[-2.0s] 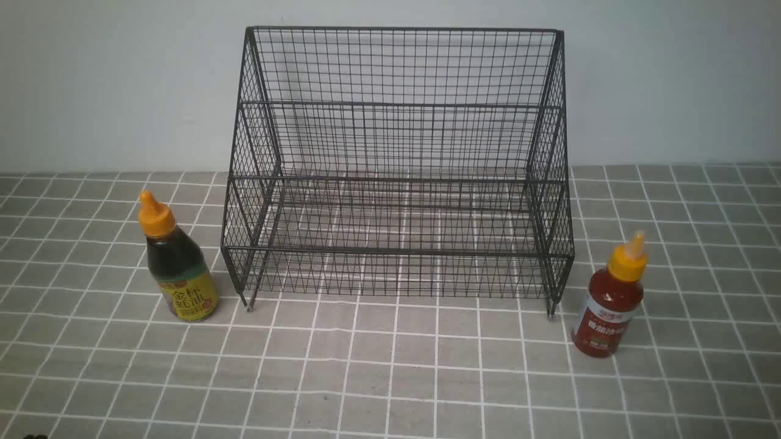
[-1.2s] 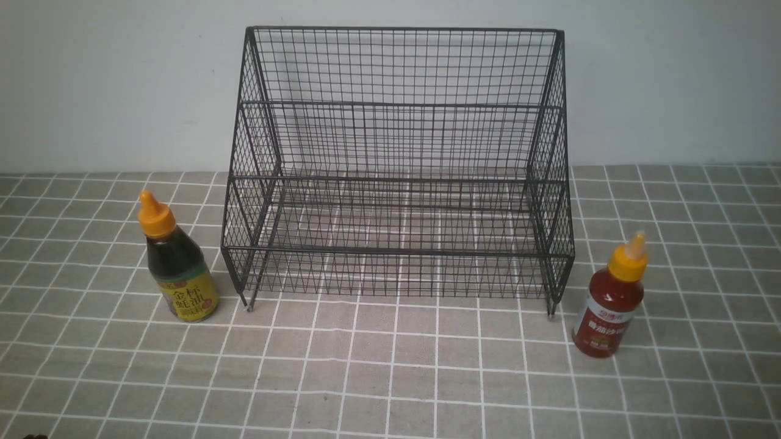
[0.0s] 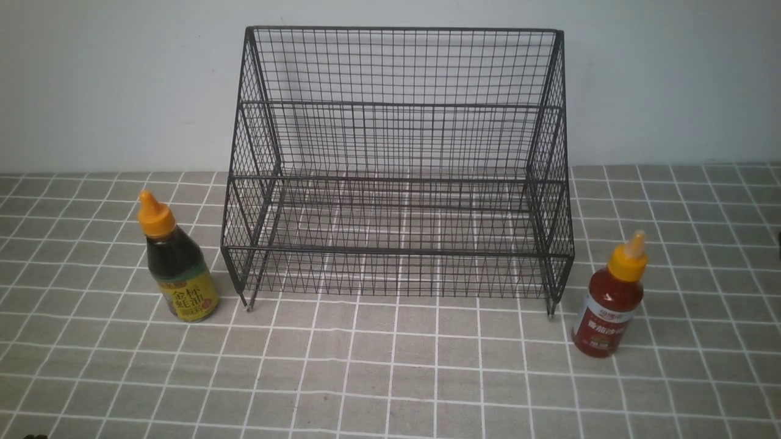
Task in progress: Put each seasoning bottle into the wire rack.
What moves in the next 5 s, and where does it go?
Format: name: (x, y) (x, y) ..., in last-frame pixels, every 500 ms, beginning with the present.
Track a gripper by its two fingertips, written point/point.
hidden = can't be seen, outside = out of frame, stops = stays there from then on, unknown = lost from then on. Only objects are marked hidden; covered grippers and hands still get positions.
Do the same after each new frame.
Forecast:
red sauce bottle: (611, 302) (611, 302) (611, 302) (630, 284) (572, 141) (515, 198) (515, 230) (515, 237) stops
robot's right gripper: outside (665, 236)/(686, 234) (608, 255)/(664, 253) (625, 252)/(656, 248) (587, 86)/(622, 81) (509, 156)/(538, 150) (503, 208)/(533, 201) (595, 17)/(629, 12) outside outside outside

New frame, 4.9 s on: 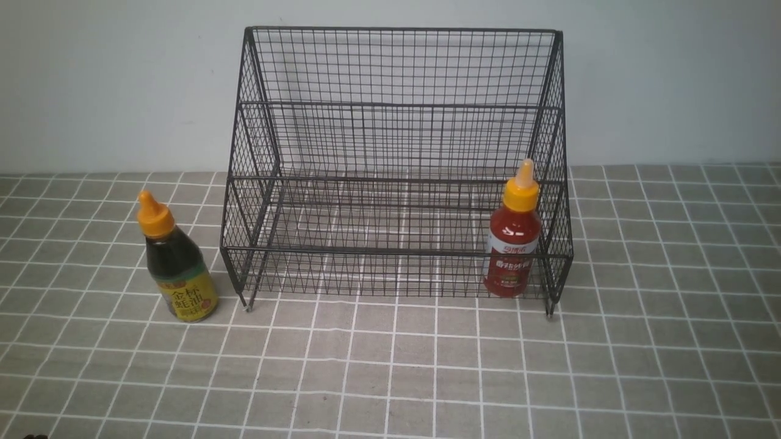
dark sauce bottle with yellow label: (178, 265) (178, 265) (178, 265) (178, 265) (178, 265) (178, 265) (178, 265) (178, 265) (178, 265) (164, 258) (191, 196)
robot's left gripper: outside outside outside outside outside outside (109, 404)/(109, 404) (121, 232)/(121, 232) (127, 193)/(167, 198) (151, 237)/(179, 241) (127, 130)/(162, 139)

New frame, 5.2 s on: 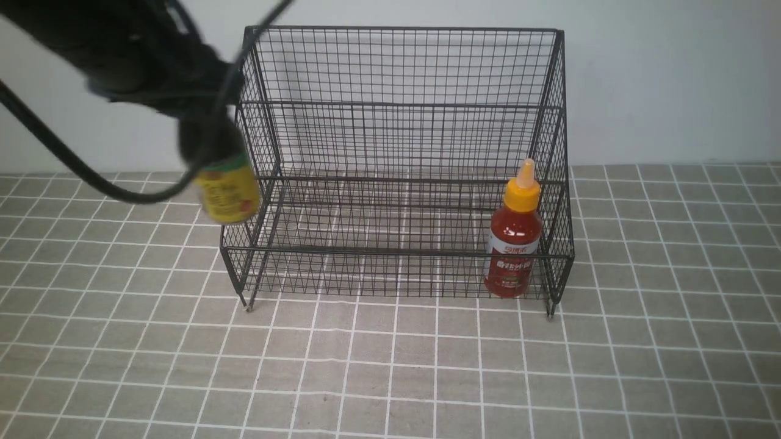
dark sauce bottle with yellow label: (215, 157) (244, 188) (274, 218) (279, 224) stops
robot's left gripper: (177, 103)/(212, 113) (258, 140)/(287, 151) (273, 193)/(300, 202) (236, 130)/(263, 135) (23, 46)/(23, 46) outside outside outside stops

